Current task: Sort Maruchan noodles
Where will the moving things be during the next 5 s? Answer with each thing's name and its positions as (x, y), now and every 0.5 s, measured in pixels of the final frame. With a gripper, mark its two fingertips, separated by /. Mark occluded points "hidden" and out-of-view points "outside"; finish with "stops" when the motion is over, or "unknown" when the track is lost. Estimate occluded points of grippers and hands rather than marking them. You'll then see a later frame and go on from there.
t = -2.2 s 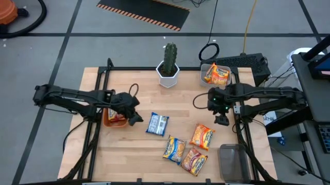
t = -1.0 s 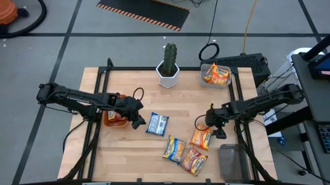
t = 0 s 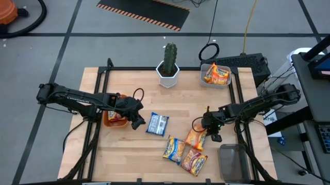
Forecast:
orange noodle packet: (196, 137) (191, 123) (193, 97) (204, 77) (210, 70) stops
robot's left gripper: (144, 120)/(145, 123) (144, 119)/(145, 122) (144, 117)/(145, 121) (144, 118)/(145, 121) (145, 117)/(145, 121) (145, 114)/(146, 117) (145, 114)/(146, 117) (145, 113)/(146, 117) (146, 120)/(147, 127) (146, 126)/(146, 133) (146, 129)/(147, 136)
robot's right gripper: (206, 135)/(206, 135) (201, 127)/(201, 127) (194, 99)/(194, 99) (207, 75)/(207, 75) (213, 68)/(213, 68) (216, 69)/(216, 69) (218, 75)/(219, 75) (218, 73)/(221, 72) (215, 79)/(218, 78) (211, 84)/(213, 84) (203, 86)/(205, 85)

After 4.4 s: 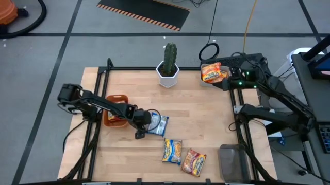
blue and white noodle packet: (157, 124) (157, 125) (157, 125) (158, 124) (159, 124) (161, 120) (162, 117) (159, 116) (160, 117) (163, 116) (170, 114)
robot's left gripper: (146, 125)/(146, 132) (147, 127)/(148, 134) (149, 133)/(149, 140) (148, 129)/(150, 136) (149, 129)/(150, 136) (149, 127)/(149, 128) (153, 116)/(153, 117) (151, 111)/(151, 111) (153, 115)/(153, 115) (155, 110)/(155, 110) (165, 109)/(165, 109)
robot's right gripper: (212, 84)/(215, 84) (204, 84)/(206, 83) (201, 88)/(203, 87) (201, 89)/(203, 85) (202, 84)/(205, 80) (202, 78)/(204, 75) (200, 77)/(203, 76) (189, 87)/(191, 85) (174, 101)/(175, 99) (173, 103)/(173, 97) (175, 104)/(172, 97)

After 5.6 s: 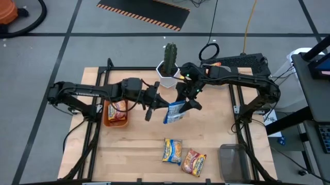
blue and white noodle packet: (175, 112) (174, 112) (176, 112) (188, 113) (205, 124) (225, 133) (230, 140) (232, 146) (232, 152) (231, 159) (230, 165)
robot's left gripper: (171, 105)/(171, 105) (171, 104)/(171, 104) (167, 102)/(167, 106) (151, 98)/(151, 103) (149, 100)/(150, 105) (149, 98)/(151, 102) (150, 105)/(152, 109) (164, 111)/(167, 116) stops
robot's right gripper: (179, 112)/(175, 106) (178, 110)/(176, 107) (178, 110)/(177, 107) (193, 112)/(191, 109) (209, 121)/(207, 117) (230, 129)/(227, 126) (235, 140)/(234, 137) (234, 146)/(234, 143) (234, 149)/(234, 146) (235, 159)/(235, 153) (239, 170)/(237, 164)

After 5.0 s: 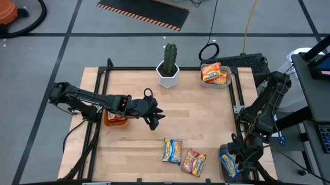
dark red noodle packet: (194, 162) (194, 162) (194, 162) (194, 162) (194, 162) (194, 162) (194, 162) (194, 162) (192, 161) (188, 148) (179, 127)
robot's left gripper: (163, 111)/(165, 116) (160, 114)/(162, 119) (156, 120)/(158, 125) (156, 121)/(158, 126) (159, 125)/(161, 130) (168, 128)/(169, 133) (167, 135)/(168, 139) (164, 140)/(166, 145) (166, 133)/(167, 138) (169, 124)/(171, 128) (173, 114)/(171, 120)
robot's right gripper: (239, 170)/(237, 164) (233, 164)/(232, 159) (228, 161)/(228, 156) (228, 162)/(229, 159) (219, 152)/(220, 151) (209, 151)/(210, 149) (203, 156)/(202, 150) (207, 159)/(204, 153) (204, 156)/(204, 156) (194, 141)/(194, 141) (183, 125)/(183, 125)

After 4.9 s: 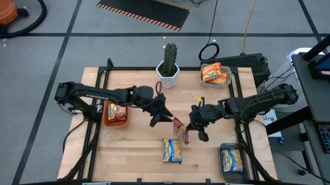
dark red noodle packet: (181, 131) (170, 114) (168, 107) (168, 109) (164, 108) (152, 106) (137, 108) (122, 110) (116, 109) stops
robot's left gripper: (173, 117)/(172, 122) (171, 105)/(169, 115) (169, 102)/(168, 110) (168, 108)/(167, 112) (165, 108)/(165, 111) (142, 100)/(143, 104) (119, 103)/(119, 106) (112, 107)/(112, 110) (114, 103)/(114, 108) (112, 100)/(115, 107) (111, 98)/(116, 106)
robot's right gripper: (186, 129)/(186, 129) (171, 111)/(171, 111) (170, 103)/(170, 103) (170, 101)/(170, 100) (174, 95)/(173, 91) (185, 81)/(185, 77) (183, 79)/(184, 75) (182, 77)/(183, 74) (181, 76)/(182, 73) (182, 75)/(183, 72) (185, 76)/(186, 73)

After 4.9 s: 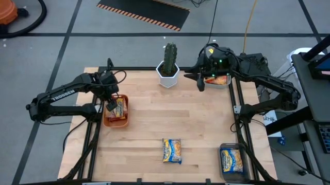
robot's left gripper: (111, 99)/(115, 106) (109, 96)/(115, 104) (109, 91)/(116, 99) (118, 92)/(123, 99) (125, 93)/(129, 101) (130, 96)/(133, 105) (133, 96)/(136, 105) (137, 97)/(140, 106) stops
robot's right gripper: (184, 75)/(185, 72) (187, 79)/(188, 76) (189, 82)/(189, 79) (187, 84)/(187, 82) (183, 98)/(184, 96) (173, 118)/(174, 117) (167, 127)/(168, 125) (166, 136)/(166, 134) (165, 142)/(166, 137) (170, 143)/(171, 140) (170, 143)/(170, 143)

